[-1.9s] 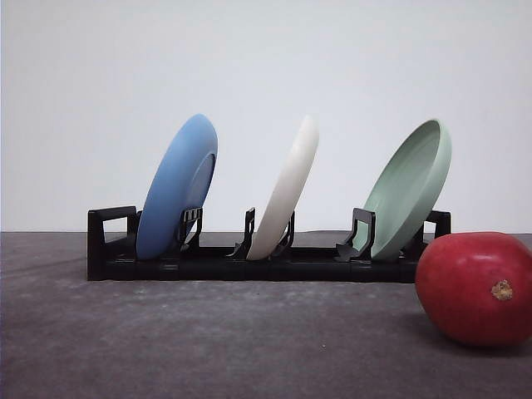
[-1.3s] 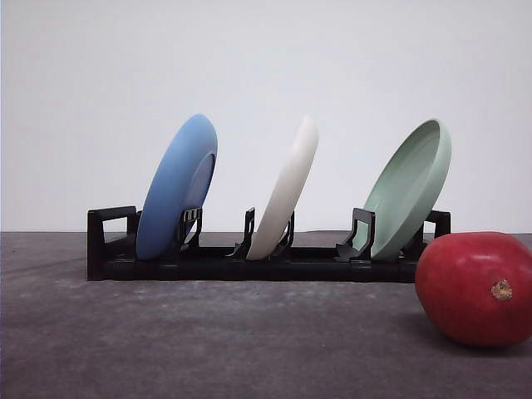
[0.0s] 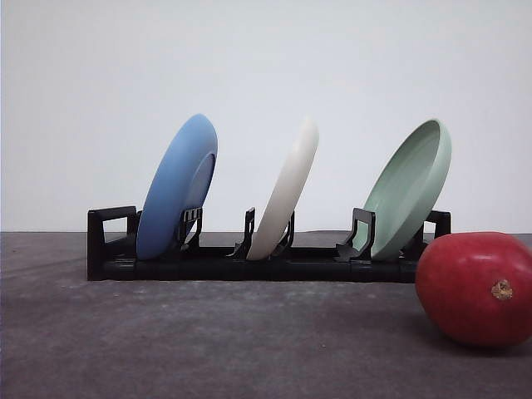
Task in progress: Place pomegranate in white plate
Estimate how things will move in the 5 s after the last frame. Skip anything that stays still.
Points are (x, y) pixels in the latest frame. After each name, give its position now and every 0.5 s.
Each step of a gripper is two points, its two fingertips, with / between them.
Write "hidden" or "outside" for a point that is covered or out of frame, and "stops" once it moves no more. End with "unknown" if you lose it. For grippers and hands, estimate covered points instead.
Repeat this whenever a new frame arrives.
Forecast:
white plate: (284, 189) (284, 189) (284, 189) (284, 189) (284, 189) (284, 189) (285, 97) (234, 24) (185, 66) (163, 222) (158, 321)
left gripper: outside outside (271, 93)/(338, 52) (278, 108)/(333, 80) (290, 134)/(324, 126) (299, 153)/(317, 160) outside outside (266, 54)/(278, 75) (249, 194)/(261, 222) (228, 279)/(278, 342)

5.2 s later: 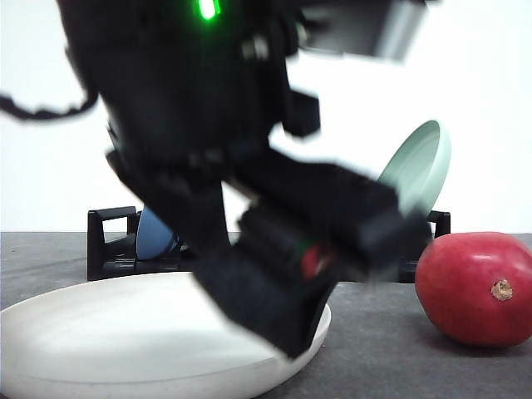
red pomegranate: (478, 288) (478, 288) (478, 288) (477, 276) (474, 255) (335, 214) (196, 282) (192, 284) stops
right gripper: outside (465, 8)/(530, 93) (450, 129)/(530, 181) (433, 229)/(526, 249) (422, 264)/(523, 263) (281, 234)/(378, 250) (128, 315)/(243, 324) (125, 310)/(250, 317) (216, 118)/(315, 139) outside outside

